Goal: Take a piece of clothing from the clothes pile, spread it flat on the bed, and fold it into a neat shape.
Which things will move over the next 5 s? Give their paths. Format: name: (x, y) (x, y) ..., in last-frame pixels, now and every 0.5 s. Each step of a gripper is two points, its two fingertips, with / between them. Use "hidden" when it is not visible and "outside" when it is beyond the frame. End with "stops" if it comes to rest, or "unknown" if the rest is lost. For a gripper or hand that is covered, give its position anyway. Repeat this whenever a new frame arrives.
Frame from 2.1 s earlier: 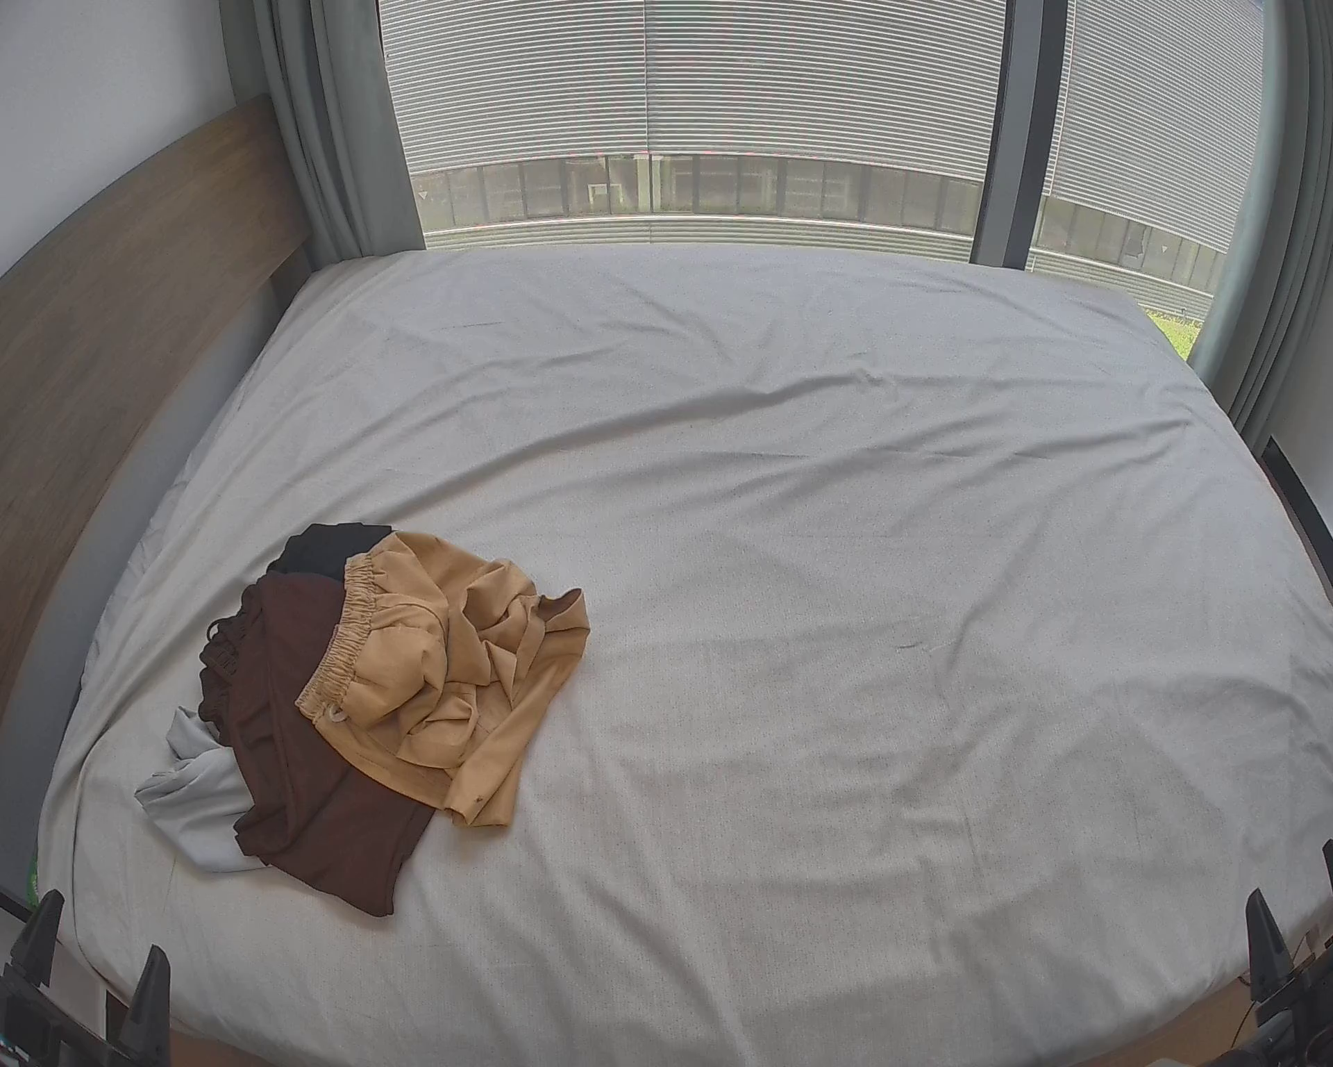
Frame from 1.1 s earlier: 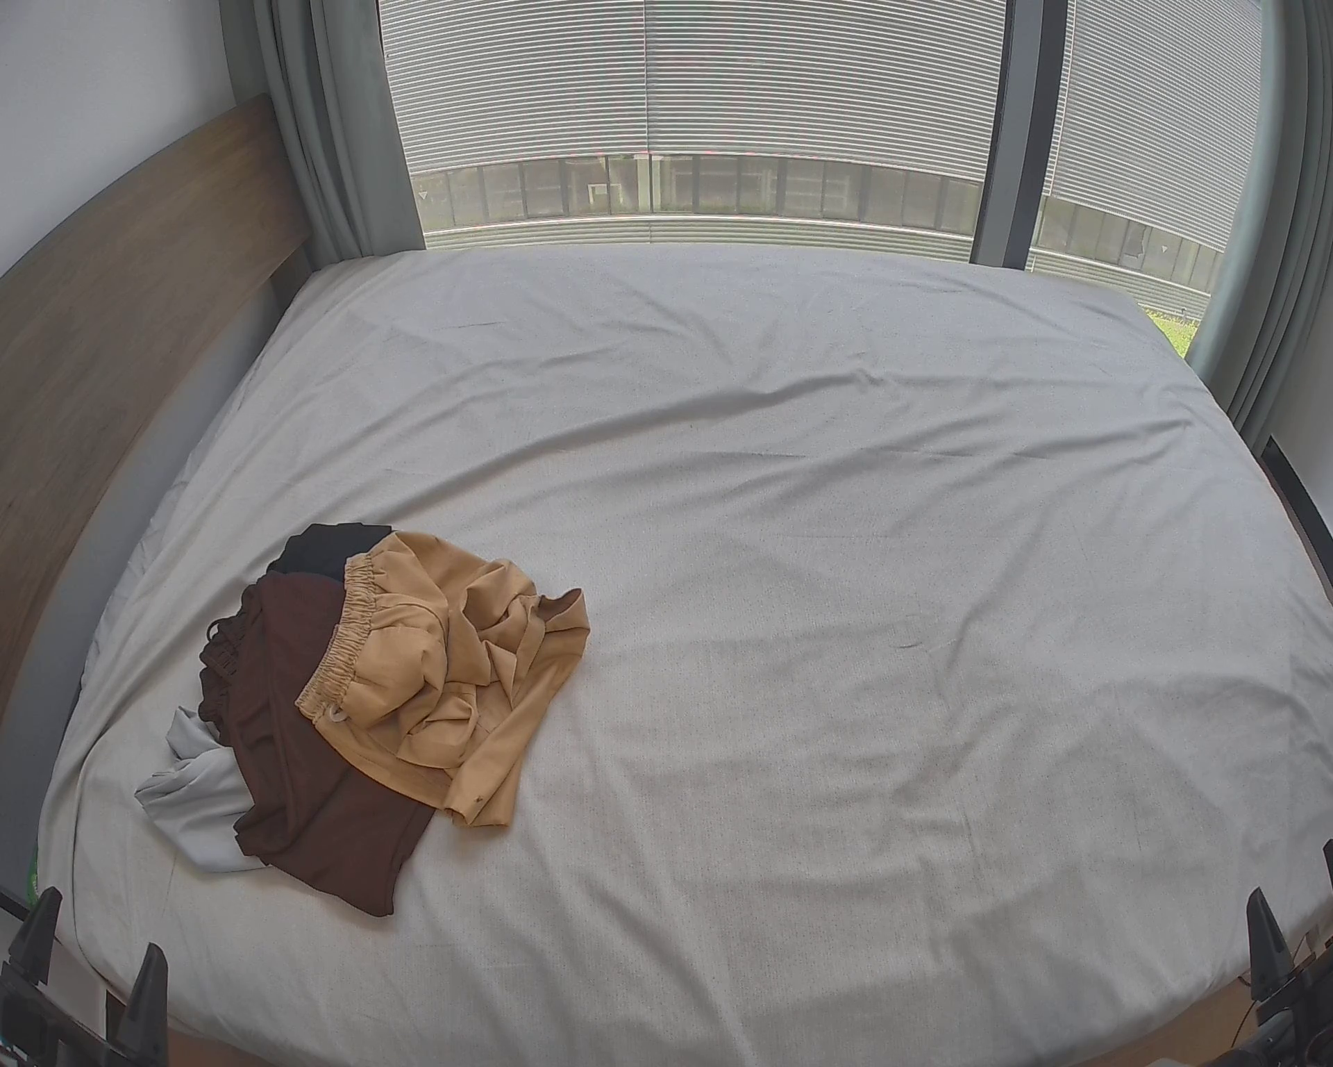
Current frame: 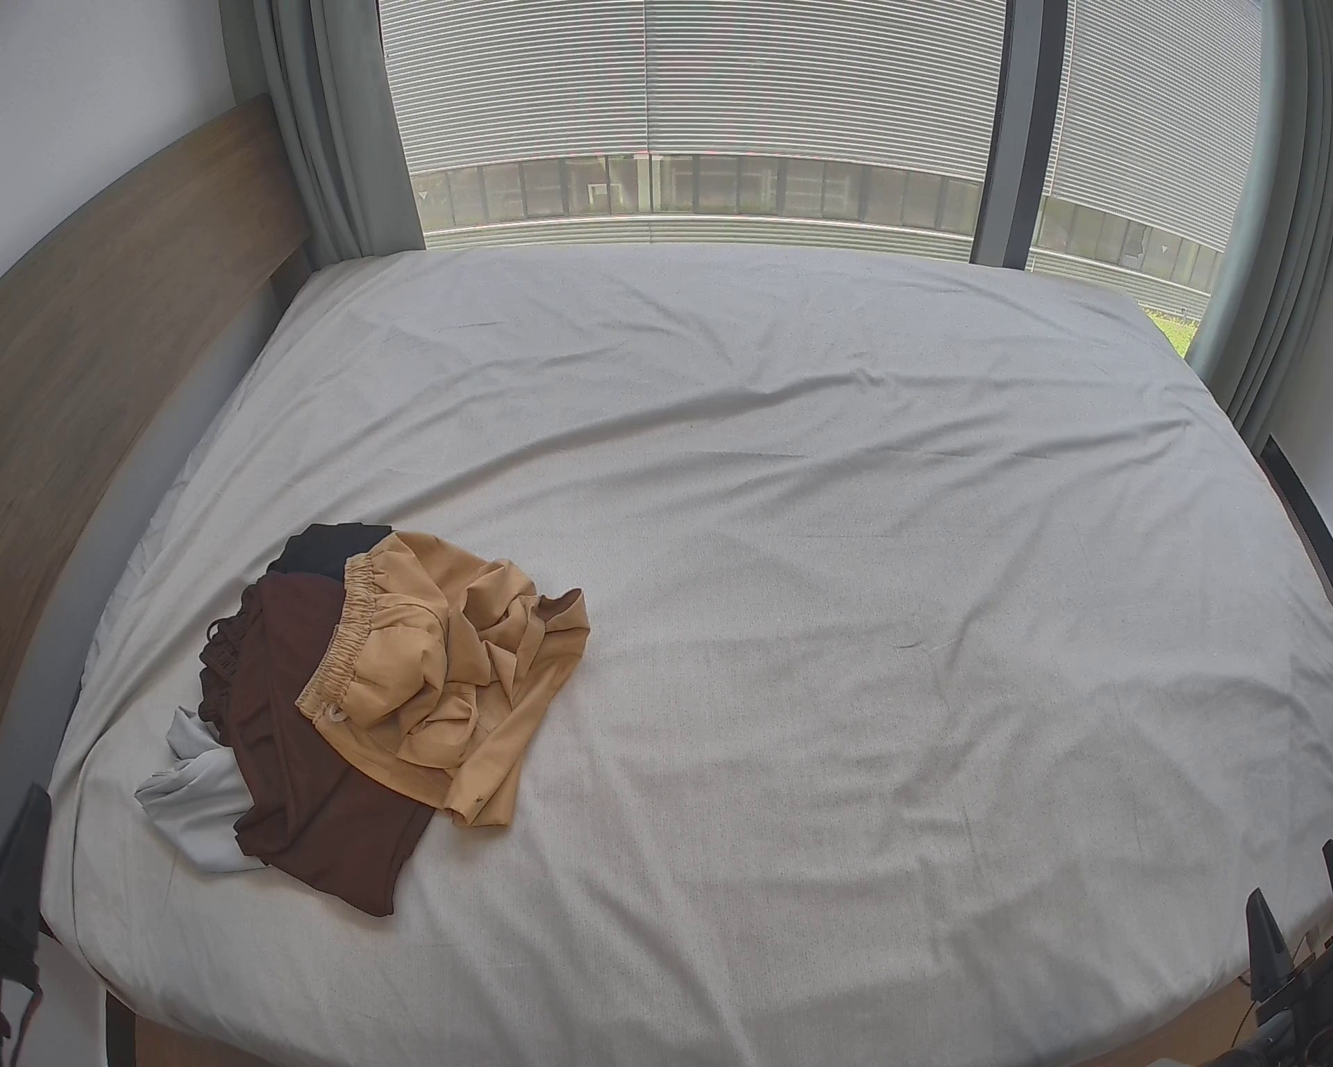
robot's left gripper: outside/(42, 794) (12, 583)/(58, 562) (87, 524)/(152, 495) (98, 530)/(166, 503) (105, 534)/(174, 509) (113, 533)/(186, 507) (120, 555)/(194, 536) (110, 529)/(179, 504) (146, 513)/(225, 483) (193, 532)/(277, 493) (229, 546)/(307, 505)

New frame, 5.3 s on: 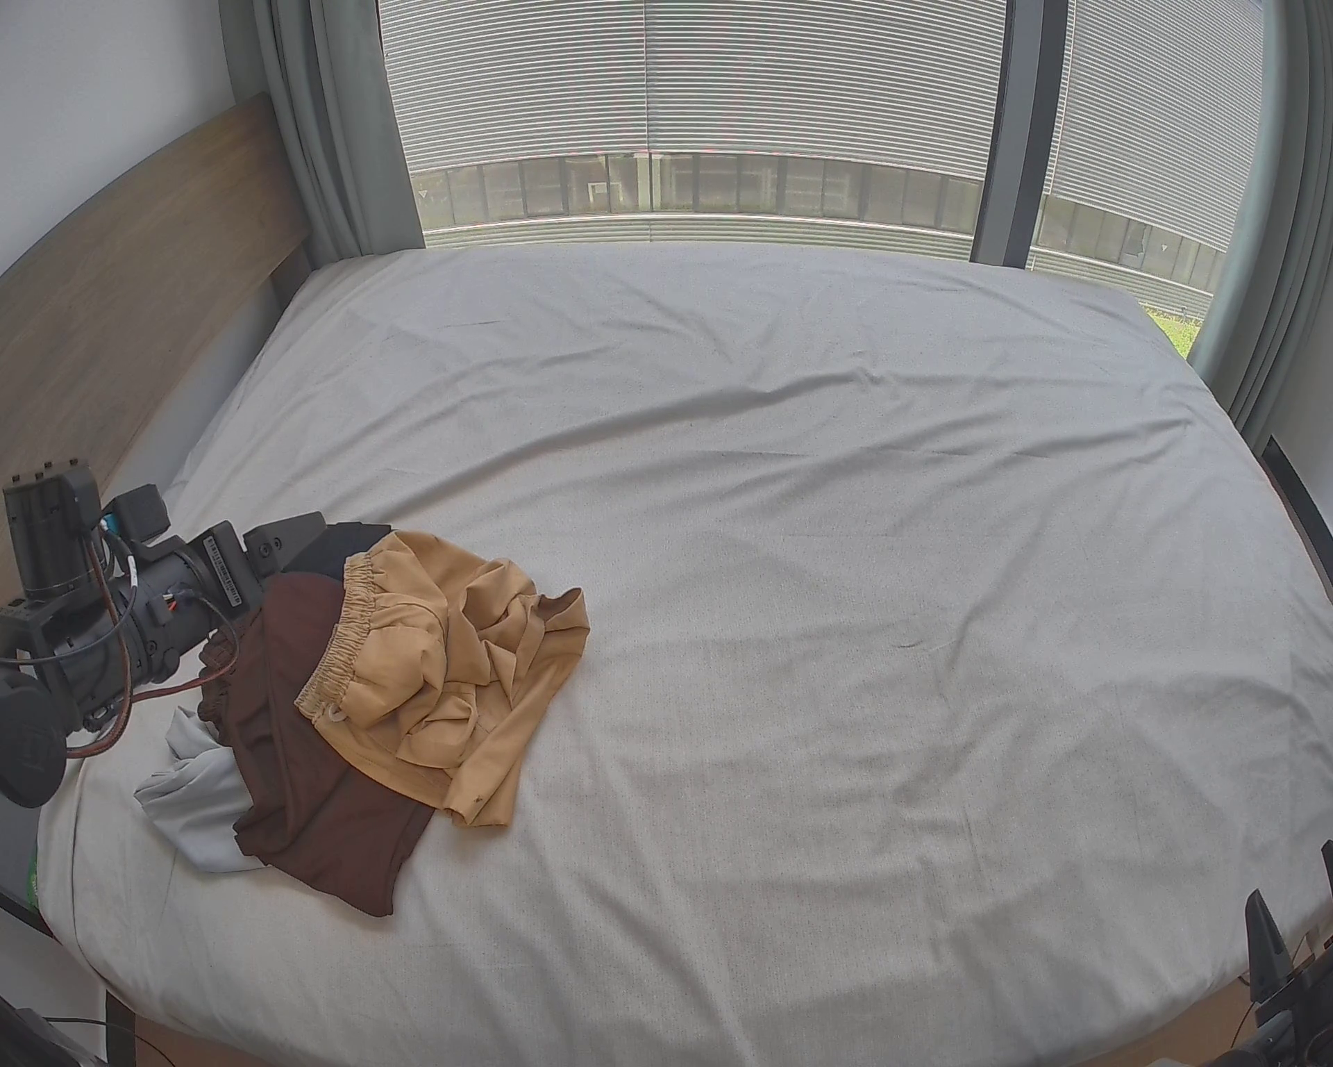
tan drawstring shorts: (446, 669) (446, 669) (446, 669) (446, 669) (446, 669) (446, 669) (446, 668) (449, 665) (458, 661) (476, 664) (496, 670)
robot's left gripper: (240, 561)/(316, 520) (263, 566)/(336, 524) (294, 599)/(362, 559) (325, 634)/(389, 595) (344, 645)/(407, 605) (380, 629)/(397, 617) (385, 613)/(388, 610) (368, 546)/(370, 541) (378, 528)/(380, 523) (410, 536)/(411, 531) (440, 534)/(441, 528)

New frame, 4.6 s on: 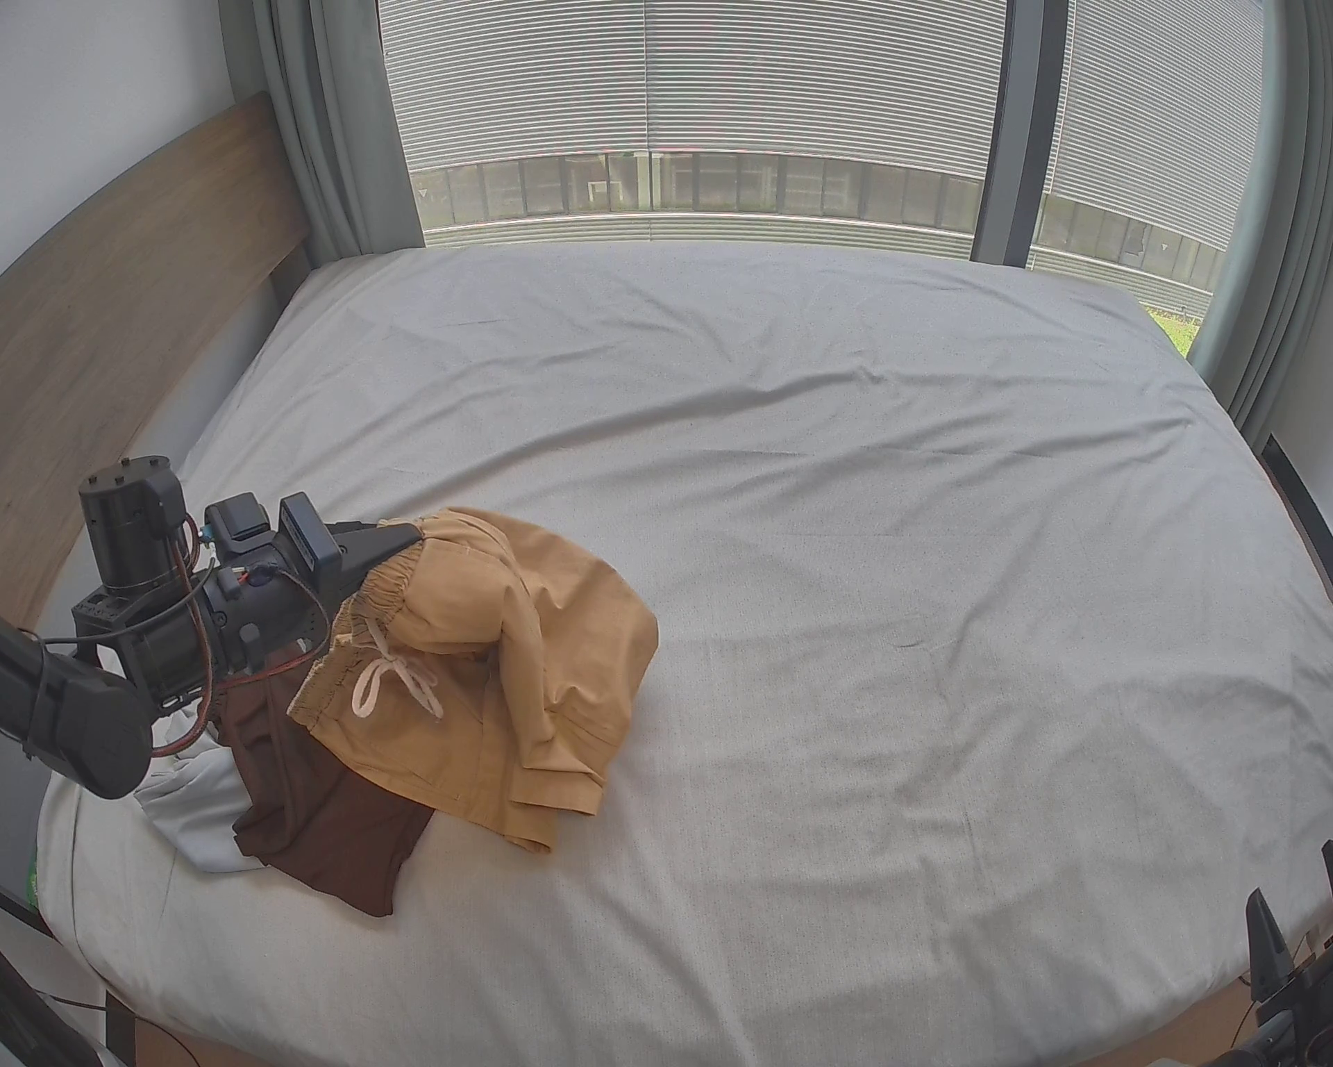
tan drawstring shorts: (479, 665) (500, 671) (531, 668) (584, 667) (667, 659) (726, 653) (776, 649) (806, 652) (756, 684) (706, 715) (680, 731)
robot's left gripper: (413, 537)/(415, 532) (457, 532)/(459, 527) (526, 485)/(528, 478) (599, 454)/(602, 447) (684, 379)/(687, 370) (787, 345)/(790, 335) (893, 309)/(895, 299) (812, 325)/(814, 317) (712, 432)/(715, 425) (596, 491)/(599, 486) (488, 550)/(491, 547)

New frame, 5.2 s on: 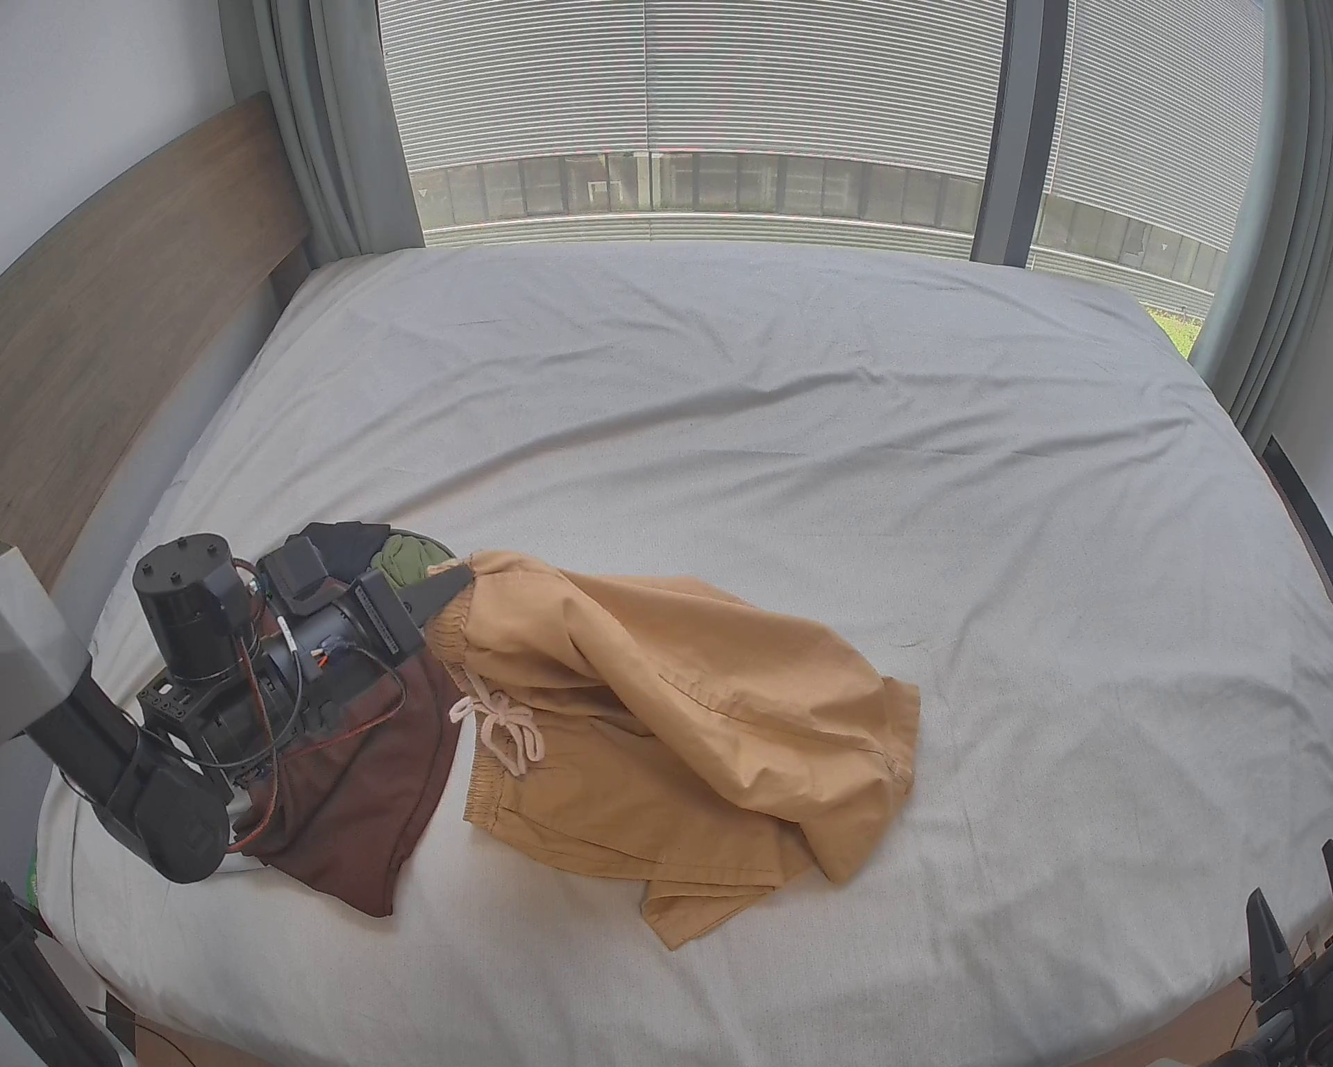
robot's right gripper: (1261, 885)/(1329, 840) (1262, 884)/(1330, 840) outside (1267, 623)/(1291, 598) (1032, 592)/(1088, 588) (935, 694)/(998, 699) (891, 714)/(950, 729) (860, 757)/(917, 779) (842, 761)/(898, 785) (833, 738)/(882, 768) (838, 729)/(885, 759)

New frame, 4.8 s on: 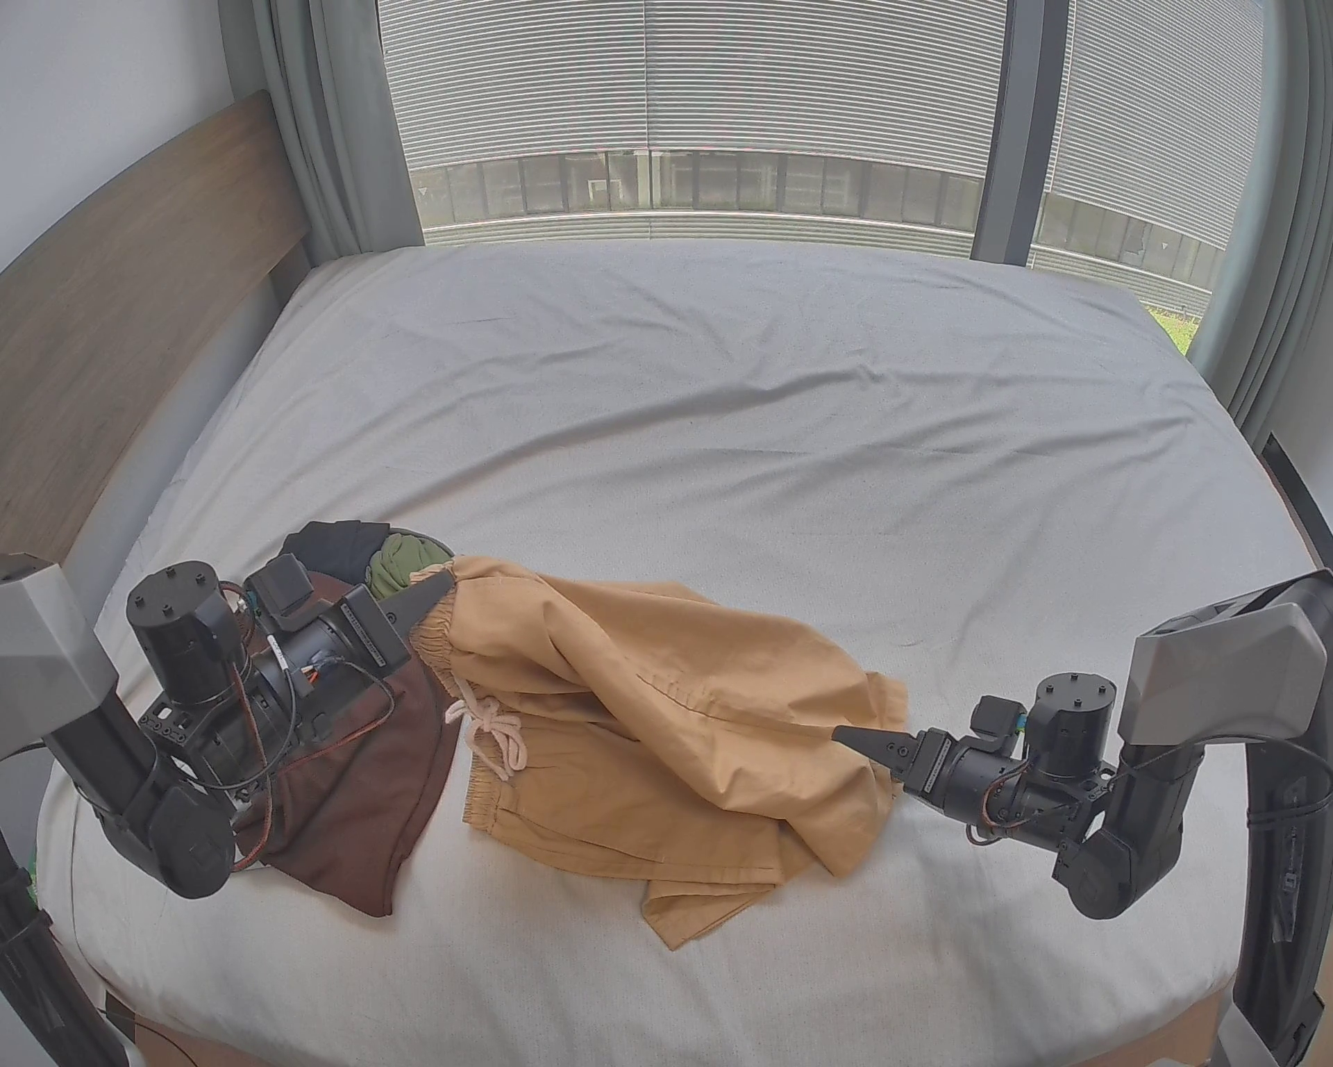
tan drawstring shorts: (666, 736) (664, 736) (662, 736) (666, 736) (667, 739) (664, 740) (667, 737) (672, 730) (678, 723) (694, 714) (706, 698)
robot's left gripper: (443, 578)/(447, 576) (445, 579)/(448, 577) (433, 578)/(436, 576) (430, 589)/(433, 587) (433, 597)/(436, 595) (434, 595)/(437, 593) (434, 596)/(437, 594) (437, 592)/(440, 590) (424, 568)/(426, 566) (412, 561)/(415, 559) (404, 564)/(406, 563)
robot's right gripper: (839, 727)/(886, 758) (840, 731)/(887, 763) (877, 733)/(881, 736) (902, 702)/(903, 704) (899, 721)/(901, 724) (837, 726)/(870, 760) (832, 738)/(858, 762) (863, 715)/(864, 717) (913, 632)/(914, 633) (965, 579)/(965, 580) (999, 546)/(999, 548)

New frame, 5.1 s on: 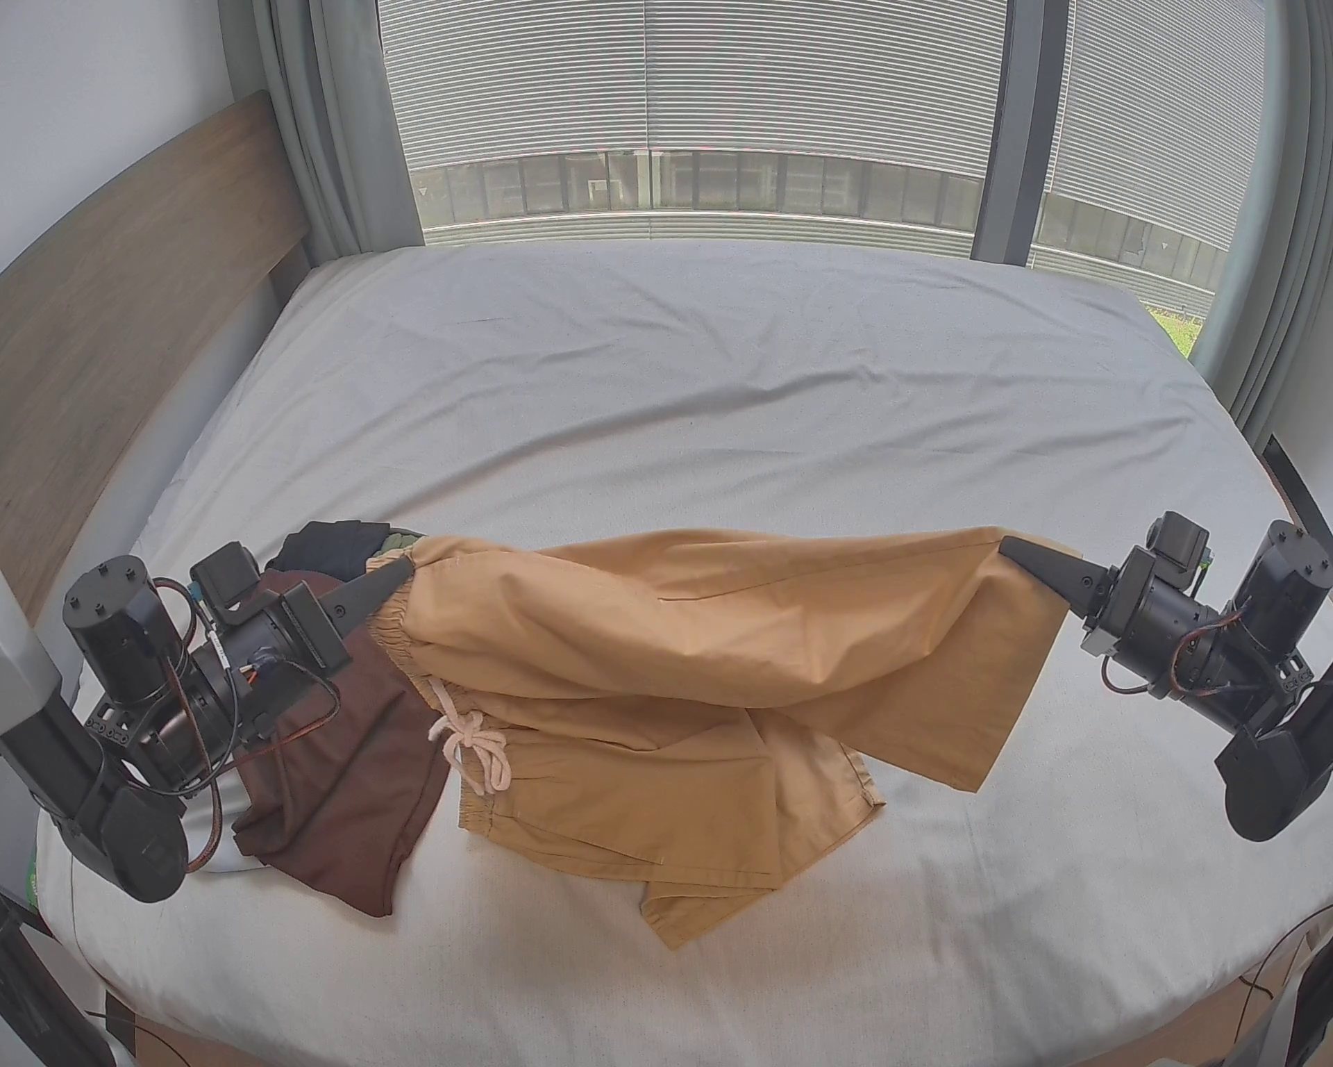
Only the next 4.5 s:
tan drawstring shorts: (708, 694) (716, 677) (713, 672) (709, 667) (705, 663) (697, 663) (691, 664) (686, 666) stops
robot's left gripper: (401, 564)/(403, 562) (393, 560)/(396, 559) (381, 558)/(384, 557) (381, 551)/(384, 550) (378, 517)/(381, 515) (399, 512)/(403, 510) (420, 500)/(423, 498) (432, 492)/(435, 491) (441, 487)/(444, 485) (450, 490)/(457, 486)
robot's right gripper: (1006, 539)/(1007, 540) (1037, 513)/(1036, 515) (1054, 503)/(1053, 505) (1053, 507)/(1053, 509) (1023, 483)/(1023, 484) (993, 478)/(994, 479) (970, 482)/(970, 484) (953, 474)/(954, 475) (938, 474)/(939, 475) (930, 473)/(935, 478)

